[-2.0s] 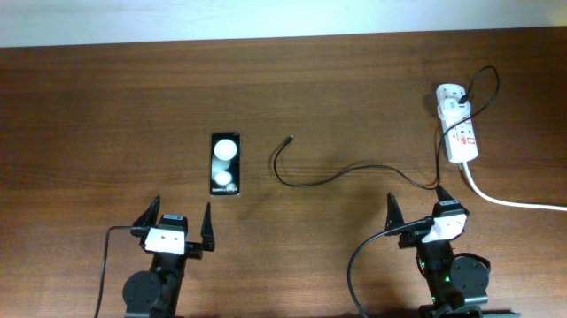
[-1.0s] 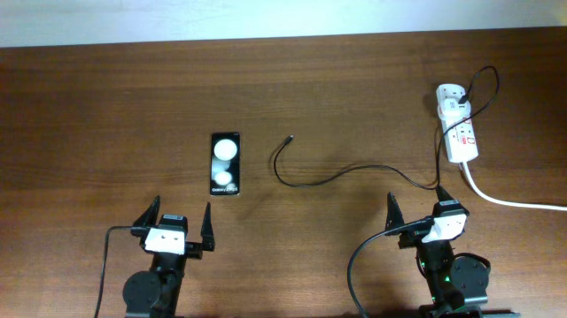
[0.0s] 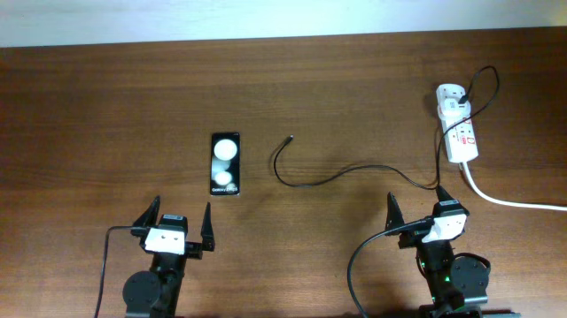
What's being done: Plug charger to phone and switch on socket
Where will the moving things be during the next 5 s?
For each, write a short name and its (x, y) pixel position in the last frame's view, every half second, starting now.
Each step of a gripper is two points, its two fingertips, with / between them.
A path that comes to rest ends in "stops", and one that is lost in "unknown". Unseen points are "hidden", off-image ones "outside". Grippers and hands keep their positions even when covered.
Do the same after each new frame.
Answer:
robot's left gripper: (160, 199)/(208, 204) (157, 197)/(205, 201) (157, 170)/(207, 177) (182, 108)/(226, 116) (204, 124)/(245, 133) (199, 157)/(239, 155) (209, 171)/(245, 169) stops

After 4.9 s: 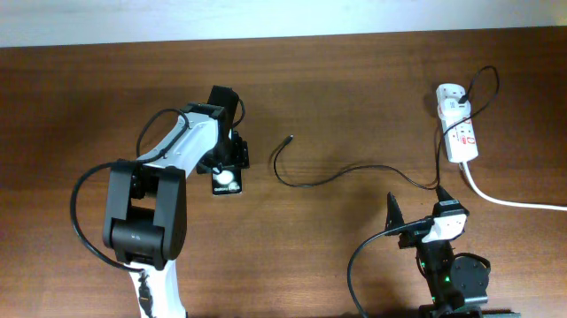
black smartphone: (226, 163) (225, 160) (225, 159) (226, 159) (226, 158) (226, 158) (226, 158) (226, 155) (226, 148) (226, 154) (227, 157)
robot's left gripper: (213, 171)/(241, 167) (212, 168)/(241, 164) (214, 167)/(242, 163) (212, 165)/(244, 161) (213, 167)/(245, 160) (212, 167)/(244, 160) (213, 166)/(242, 160) (213, 163)/(242, 157) (213, 156)/(242, 150) (213, 165)/(243, 160) (211, 162)/(246, 155)

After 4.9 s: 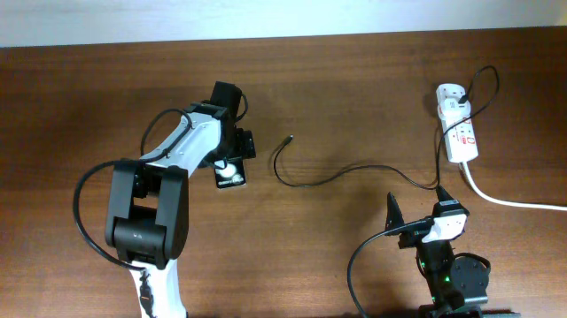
black smartphone: (227, 157) (228, 156) (228, 150) (235, 143) (242, 136) (242, 133) (240, 132) (240, 129) (247, 127) (253, 128) (254, 129)
robot's left gripper: (211, 162)/(246, 155) (214, 161)/(243, 155) (214, 153)/(243, 147) (219, 150)/(247, 144) (231, 140)/(259, 132) (231, 137)/(259, 128) (231, 144)/(257, 128) (234, 143)/(252, 117) (245, 145)/(258, 114) (251, 143)/(262, 112) (251, 146)/(262, 114)

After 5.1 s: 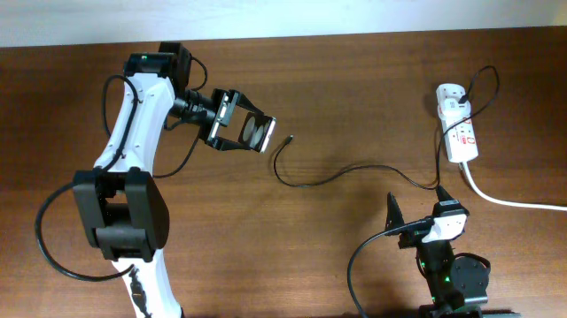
black smartphone: (254, 130) (254, 130) (255, 133) (256, 135) (256, 136) (256, 136) (255, 137) (247, 138) (238, 138) (258, 137) (258, 137)
robot's left gripper: (251, 146)/(262, 114) (251, 146)/(262, 114) (251, 147)/(262, 115) (252, 153)/(262, 121) (252, 153)/(262, 121) (252, 153)/(262, 121) (251, 153)/(262, 121) (242, 157)/(255, 127) (233, 149)/(250, 122) (247, 150)/(263, 123) (247, 151)/(263, 123)
robot's right gripper: (391, 194)/(436, 187) (391, 194)/(436, 187) (391, 194)/(436, 187) (391, 194)/(436, 187) (393, 193)/(439, 188) (398, 195)/(442, 192) (392, 171)/(439, 165) (373, 163)/(415, 150) (352, 158)/(386, 154) (299, 145)/(326, 151) (270, 136)/(286, 144)

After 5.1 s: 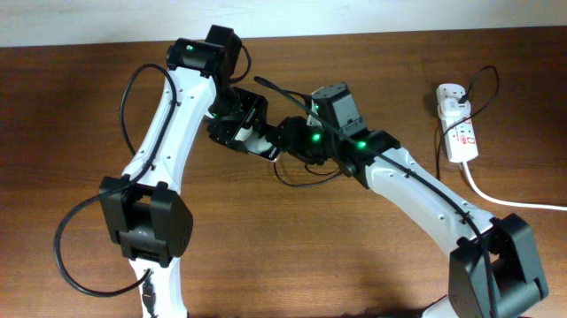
black smartphone: (258, 137) (258, 137) (257, 139) (260, 138) (306, 131) (353, 124) (348, 107) (335, 96) (326, 91) (314, 88) (312, 83)
robot's left gripper: (247, 150)/(264, 123) (248, 151)/(264, 123) (248, 149)/(264, 122) (254, 136)/(256, 134) (247, 138)/(265, 123) (268, 122)/(294, 100) (292, 104)/(312, 84) (303, 95)/(318, 74) (305, 89)/(317, 69) (309, 78)/(317, 62) (312, 75)/(318, 64)
robot's right gripper: (268, 137)/(282, 144) (258, 139)/(267, 144) (259, 142)/(260, 142) (266, 136)/(266, 136) (365, 120)/(365, 121) (360, 128)/(360, 128) (353, 113)/(353, 113) (341, 105)/(341, 106) (327, 98)/(327, 98) (308, 94)/(308, 95) (315, 89)/(315, 89)

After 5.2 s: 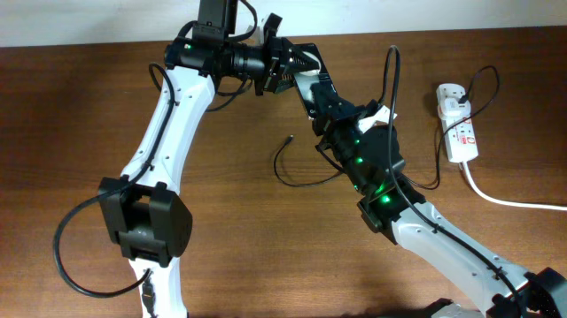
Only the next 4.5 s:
black smartphone: (315, 80) (315, 80) (313, 81) (297, 83) (268, 96) (236, 109) (207, 101) stops
robot's left gripper: (312, 74)/(317, 64) (313, 70)/(314, 67) (312, 70)/(313, 68) (304, 67)/(305, 66) (260, 84)/(261, 82) (243, 102)/(244, 102) (209, 90)/(210, 89) stops
robot's right gripper: (315, 88)/(315, 89) (315, 88)/(315, 88) (317, 82)/(313, 90) (319, 76)/(308, 108) (311, 125)/(326, 158) (317, 190)/(356, 199) (286, 124)/(312, 127) (278, 138)/(286, 142) (278, 144)/(285, 148) (275, 152)/(276, 152)

